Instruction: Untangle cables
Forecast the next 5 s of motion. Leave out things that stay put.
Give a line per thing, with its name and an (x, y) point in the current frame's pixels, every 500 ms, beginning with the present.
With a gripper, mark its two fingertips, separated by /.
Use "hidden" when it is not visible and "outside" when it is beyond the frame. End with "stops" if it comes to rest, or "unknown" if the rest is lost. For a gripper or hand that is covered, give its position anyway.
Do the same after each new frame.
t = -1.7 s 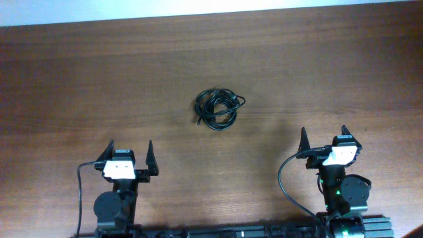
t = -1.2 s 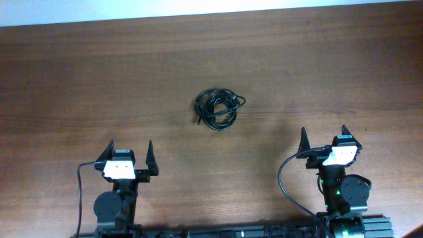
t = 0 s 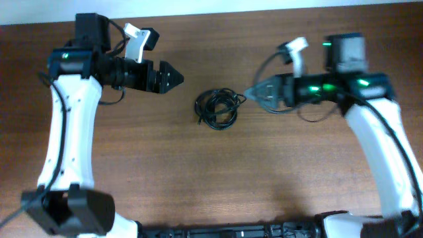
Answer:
black cable: (219, 108) (219, 108) (216, 109) (219, 98) (226, 84) (234, 79) (241, 74) (213, 94) (191, 94) (184, 95) (181, 96)
black cable: (217, 109) (217, 109) (215, 110) (214, 103) (218, 94) (224, 89) (230, 85) stops
black cable: (218, 110) (218, 110) (217, 111) (217, 104) (223, 92) (233, 83) (243, 74) stops
robot's left gripper: (157, 75)/(181, 79) (174, 100)/(197, 96) (174, 99)/(197, 95) (186, 100)/(209, 99) (171, 102)/(200, 99) (159, 99)/(187, 93) (168, 81)/(181, 66) (167, 61)/(164, 37) (167, 59)/(164, 37) (166, 54)/(164, 42) (165, 50)/(165, 47)
robot's right gripper: (246, 93)/(257, 90) (230, 107)/(249, 112) (230, 94)/(244, 98) (206, 61)/(206, 61) (245, 24)/(245, 24) outside (249, 20)/(249, 20) (203, 53)/(203, 53) (170, 58)/(170, 58) (167, 59)/(167, 59) (160, 63)/(161, 63)

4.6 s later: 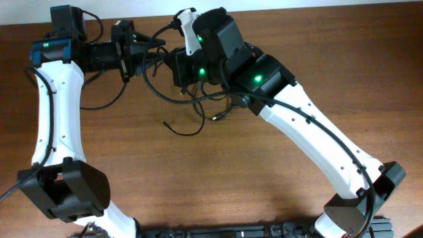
black cable: (184, 95) (180, 97) (111, 66) (42, 36) (18, 46) (50, 37) (49, 59) (53, 57) (53, 54) (52, 51) (51, 49)
robot's left gripper: (166, 53)/(164, 43) (165, 48)/(165, 48) outside outside (44, 31)/(51, 30) (25, 69)/(47, 58) (18, 134)/(33, 121) (27, 125)/(27, 125) (21, 42)/(22, 41) (39, 46)/(58, 38) (75, 52)/(95, 45)
robot's right gripper: (166, 60)/(166, 60) (159, 64)/(162, 63) (166, 80)/(201, 69) (169, 89)/(203, 79) (172, 93)/(205, 82) (173, 96)/(206, 85) stops

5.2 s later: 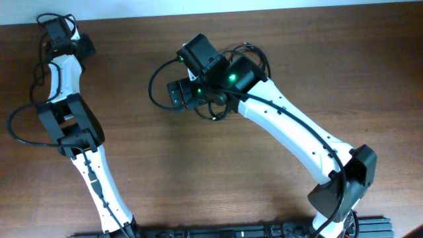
black cable: (50, 48) (83, 38) (105, 33) (84, 52) (66, 65) (58, 57) (57, 57) (59, 53) (61, 49) (63, 45) (63, 45)
robot's left gripper: (78, 46)/(88, 43) outside outside outside (30, 68)/(30, 42) (111, 76)/(138, 69) (102, 86)/(121, 85) (116, 61)/(116, 61) (100, 24)/(124, 17) (170, 59)/(194, 51) (197, 82)/(215, 89)
robot's right gripper: (172, 98)/(205, 87) (173, 98)/(205, 87) (173, 98)/(205, 88) (173, 98)/(205, 88) (172, 98)/(205, 88) (217, 86)/(250, 84) (228, 84)/(260, 84) (227, 84)/(260, 84) (227, 83)/(260, 84) (275, 75)/(308, 83) (297, 72)/(330, 83)

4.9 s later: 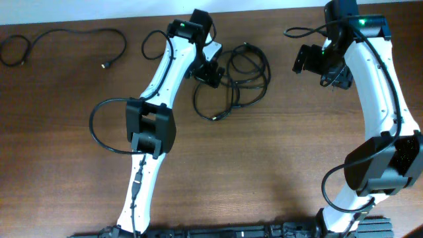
black cable: (230, 85) (238, 71) (217, 46) (118, 56) (49, 69) (44, 83) (53, 76) (62, 67) (62, 64) (55, 71) (42, 89)
robot's left gripper: (194, 75)/(218, 85) (206, 82)/(206, 82) outside outside outside outside outside (18, 88)/(22, 87) (21, 76)/(50, 61) (56, 58)/(81, 53) (76, 59)/(85, 58)

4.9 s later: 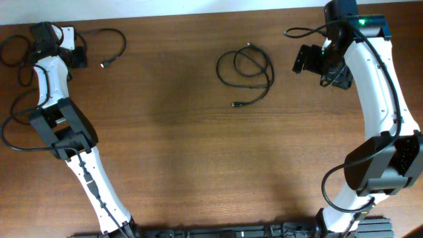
black cable: (43, 87) (40, 104) (49, 133) (54, 151) (54, 151) (54, 151) (61, 147) (59, 136) (58, 125) (57, 121) (59, 118)
robot's left gripper: (73, 58)/(87, 57) (71, 82)/(71, 82) (37, 114)/(37, 114) (16, 130)/(28, 102) outside/(2, 89) (38, 167)/(60, 143) (59, 147)/(67, 134) (74, 100)/(77, 94) (33, 117)/(48, 90) (1, 168)/(12, 139) (10, 156)/(12, 151)

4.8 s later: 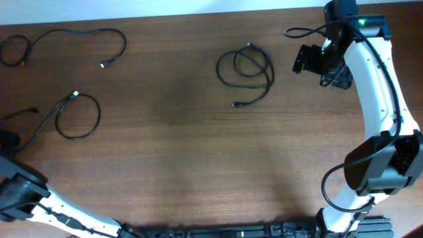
black cable: (57, 121) (63, 114) (63, 113) (62, 113) (62, 112) (62, 111) (64, 109) (65, 108) (67, 107) stops
robot's left gripper: (11, 162)/(16, 150) (12, 130)/(12, 130) outside/(7, 101) (74, 87)/(90, 69) (86, 106)/(111, 91) (95, 104)/(104, 97) (96, 85)/(106, 77) (97, 105)/(109, 96) (99, 89)/(110, 79) (89, 77)/(108, 52) (97, 66)/(129, 53)

